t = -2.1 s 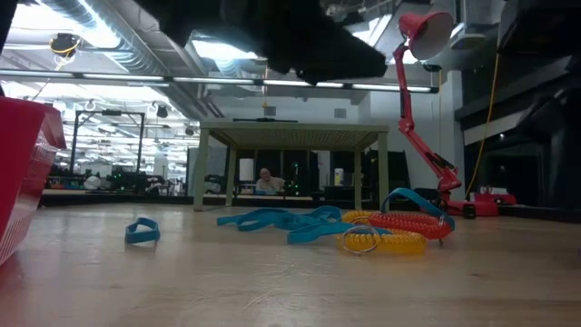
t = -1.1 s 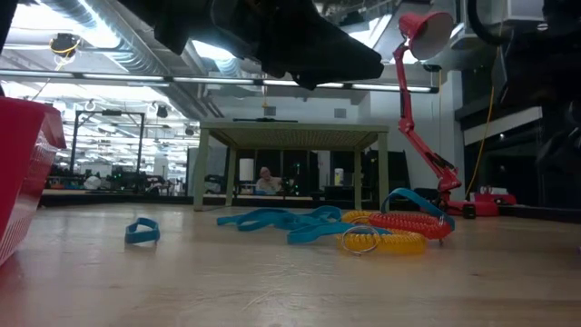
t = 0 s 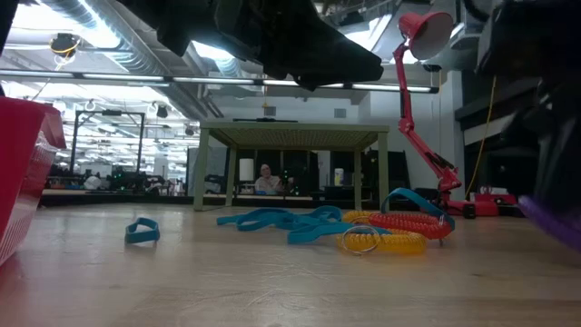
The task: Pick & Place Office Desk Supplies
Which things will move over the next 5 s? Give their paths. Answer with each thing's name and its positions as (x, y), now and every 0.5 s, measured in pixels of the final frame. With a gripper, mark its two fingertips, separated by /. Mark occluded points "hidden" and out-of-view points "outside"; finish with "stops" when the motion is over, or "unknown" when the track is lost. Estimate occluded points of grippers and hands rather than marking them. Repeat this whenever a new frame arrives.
purple coil keychain: (560, 225) (539, 132) hidden hidden hidden hidden hidden hidden hidden hidden hidden
left gripper: (382, 70)/(311, 90) (382, 67)/(313, 90) (382, 65)/(315, 89) (383, 65)/(315, 89) (383, 65)/(316, 89) (359, 106)/(322, 82) (360, 81)/(297, 88) (420, 135)/(389, 144) (431, 180)/(411, 181) (425, 217)/(406, 211) (420, 254)/(402, 240)
right gripper: (545, 214)/(558, 222) (520, 114)/(534, 123) outside outside outside outside outside outside outside outside outside

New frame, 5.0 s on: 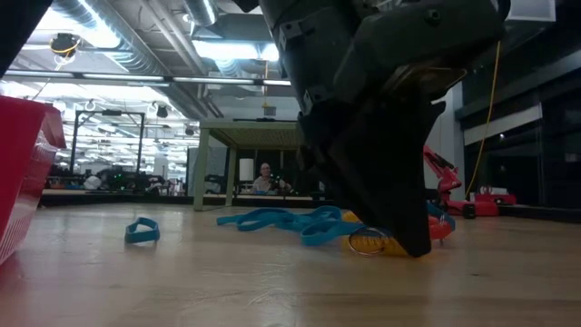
purple coil keychain: hidden hidden hidden hidden hidden hidden hidden (382, 199) (414, 170) (456, 157) (455, 213)
yellow coil keychain: (383, 243) (374, 225) (378, 237) stops
yellow coil keychain: (367, 219) (368, 218) (368, 217) (368, 217) (367, 217) (366, 217) (357, 206) (355, 180) (381, 154) (421, 148) (419, 200)
left gripper: (420, 254)/(402, 240) (410, 212)/(398, 208) (375, 206)/(368, 202) (357, 205)/(346, 199) (355, 214)/(345, 208) (353, 223)/(343, 217) (351, 214)/(344, 211) (357, 190)/(351, 186) (385, 162)/(379, 159) (430, 153)/(423, 153) (426, 204)/(416, 203)

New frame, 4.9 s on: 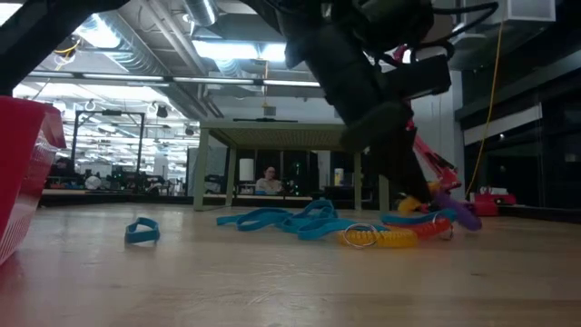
purple coil keychain: (455, 210) (457, 223) (458, 229) stops
yellow coil keychain: (418, 197) (420, 211) (421, 216) (421, 216) (420, 217) (408, 216) (447, 158) (478, 92) (497, 53) hidden hidden
left gripper: (428, 203)/(420, 202) (418, 208)/(398, 206) (414, 214)/(398, 211) (413, 219)/(401, 215) (411, 223)/(399, 219) (400, 219)/(392, 217) (442, 163)/(437, 161) (479, 86)/(474, 88) (501, 40)/(497, 45) outside outside

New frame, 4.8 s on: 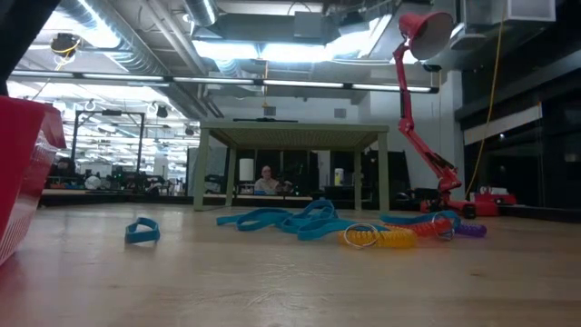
left gripper: outside outside outside outside outside (222, 14)/(179, 47) (204, 27)/(163, 62) (190, 36)/(150, 74) (189, 34)/(150, 74) stops

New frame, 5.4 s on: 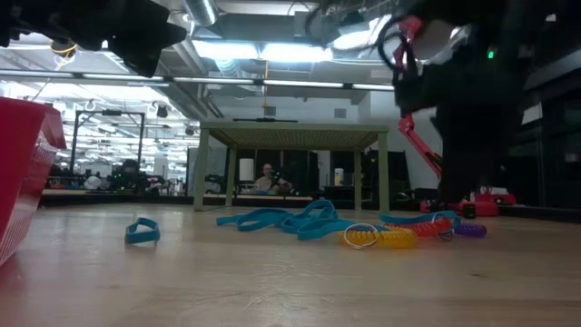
purple coil keychain: (460, 230) (467, 230) (460, 211) (420, 141) hidden hidden hidden hidden hidden hidden hidden
left gripper: (186, 34)/(151, 76) (182, 41)/(148, 81) (182, 42)/(148, 82) (180, 47)/(146, 85) (179, 48)/(146, 86) (177, 49)/(145, 87) stops
right gripper: (444, 200)/(453, 204) (463, 224)/(472, 226) (455, 205)/(462, 208) (418, 130)/(427, 134) outside outside outside outside (525, 207)/(559, 212) (479, 213)/(510, 215) (437, 221)/(468, 222)

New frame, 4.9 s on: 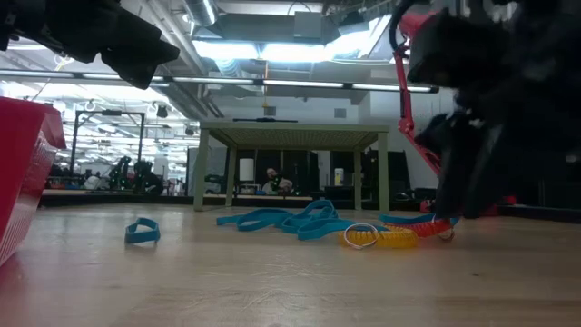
yellow coil keychain: (378, 237) (378, 237) (378, 237) (378, 237) (383, 234) (388, 231) (398, 198) (439, 78) hidden hidden hidden
blue rubber band: (341, 229) (341, 229) (341, 229) (341, 229) (350, 228) (358, 230) (362, 241) (370, 244) stops
left gripper: (179, 53)/(144, 89) (179, 53)/(144, 89) (179, 54)/(145, 89) (179, 54)/(145, 89) (177, 57)/(144, 91) (176, 60)/(143, 93) (176, 61)/(142, 93) (175, 63)/(142, 95) (189, 61)/(154, 94) (253, 57)/(206, 93) (365, 69)/(286, 101)
right gripper: (442, 219)/(471, 218) (415, 231)/(455, 237) (412, 225)/(451, 230) (391, 222)/(422, 227) (399, 230)/(426, 241) (409, 238)/(429, 251) (434, 210)/(442, 215) (468, 77)/(476, 82) outside outside outside

